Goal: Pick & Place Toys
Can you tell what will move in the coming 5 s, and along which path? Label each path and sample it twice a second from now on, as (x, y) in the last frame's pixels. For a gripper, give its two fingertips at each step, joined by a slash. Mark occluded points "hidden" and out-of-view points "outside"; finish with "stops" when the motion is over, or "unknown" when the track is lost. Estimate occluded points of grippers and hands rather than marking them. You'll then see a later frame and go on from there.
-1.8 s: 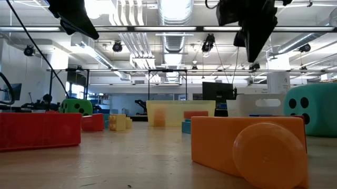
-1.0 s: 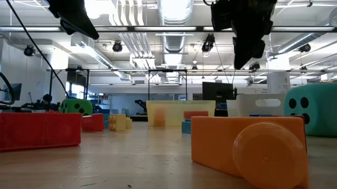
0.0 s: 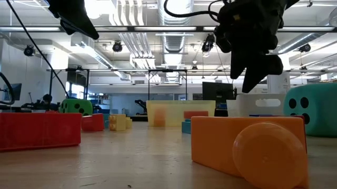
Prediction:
small blue block: (105, 121) (105, 121) (105, 121) (105, 121) (105, 121) (105, 121) (105, 121) (105, 121) (105, 111) (105, 99) (105, 87)
robot's left gripper: (98, 38)/(98, 38) (102, 35)/(102, 35) (105, 31)/(105, 31) (102, 49)/(104, 41) (97, 91)/(104, 90) (101, 107)/(106, 109) (104, 110)/(109, 112) (103, 119)/(107, 122) (102, 121)/(103, 122) (100, 112)/(101, 112) (104, 87)/(106, 86)
robot's right gripper: (233, 80)/(244, 93) (230, 77)/(236, 90) (223, 71)/(226, 85) (220, 76)/(223, 88) (221, 78)/(223, 89) (221, 78)/(223, 89) (220, 78)/(223, 89) (220, 78)/(223, 89) (221, 78)/(223, 89) (220, 78)/(223, 89) (218, 77)/(221, 88)

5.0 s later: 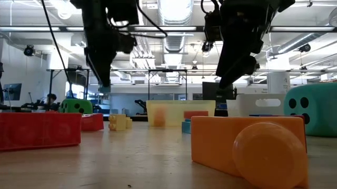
small blue block: (105, 87) (123, 70) (139, 64) (154, 72) (164, 82) (166, 94) (167, 97) hidden hidden hidden hidden
translucent yellow bin: (181, 113) (181, 113) (181, 113) (181, 113) (181, 113) (181, 113) (181, 113) (178, 113) (173, 113) stops
robot's left gripper: (104, 87)/(106, 86) (124, 57)/(124, 55) (141, 64)/(142, 63) (153, 78)/(154, 78) (163, 80)/(165, 79) (168, 96)/(171, 94) (163, 104)/(166, 103) (159, 113)/(162, 112) (158, 115)/(161, 114) (158, 115)/(162, 113) (156, 115)/(162, 113)

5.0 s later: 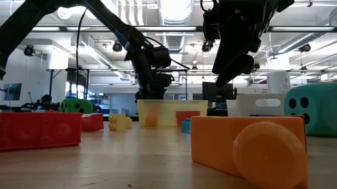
small gray block: hidden hidden hidden hidden hidden hidden hidden hidden hidden (103, 86) (124, 68)
robot's left gripper: (156, 115)/(162, 113) (157, 105)/(165, 101) (131, 85)/(138, 82) (95, 81)/(107, 80) (65, 97)/(85, 102) (60, 109)/(82, 114) (59, 116)/(76, 120) (59, 124)/(75, 127) (65, 125)/(73, 126) (79, 107)/(86, 107) (133, 68)/(137, 65)

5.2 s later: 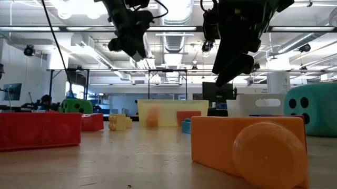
small gray block: (137, 56) (143, 62) (152, 80) (155, 89) hidden hidden hidden hidden hidden hidden hidden
robot's left gripper: (138, 61)/(143, 57) (143, 66)/(146, 64) (152, 86)/(156, 84) (153, 93)/(157, 92) (152, 103)/(156, 103) (147, 110)/(151, 110) (144, 115)/(148, 115) (144, 115)/(149, 115) (140, 115)/(150, 115) (139, 104)/(150, 101) (125, 82)/(134, 77)

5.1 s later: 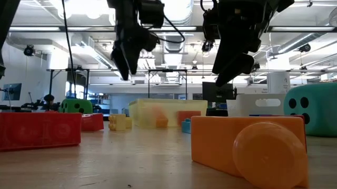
green two-stud block: hidden hidden hidden hidden hidden hidden hidden hidden (35, 124) (34, 119) (56, 101)
robot's left gripper: (125, 80)/(132, 73) (116, 70)/(115, 63) (78, 81)/(79, 81) (62, 82)/(42, 80) (48, 96)/(37, 103) (50, 109)/(40, 118) (49, 115)/(38, 125) (48, 123)/(44, 128) (46, 126)/(43, 130) (48, 122)/(48, 122) (53, 109)/(52, 109)

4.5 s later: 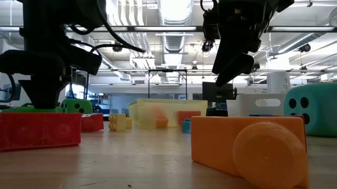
green two-stud block: (34, 119) (56, 101) (79, 84) (105, 76) (133, 70) (142, 71) (149, 90) (148, 100) hidden hidden hidden
robot's left gripper: (48, 122)/(48, 122) (53, 109)/(52, 109) (88, 86)/(87, 86) (113, 74)/(113, 74) (138, 71)/(138, 71) (146, 72)/(147, 72) (153, 91)/(153, 91) (155, 102)/(155, 102) (144, 110)/(144, 110) (141, 115)/(141, 115) (141, 115)/(142, 115)

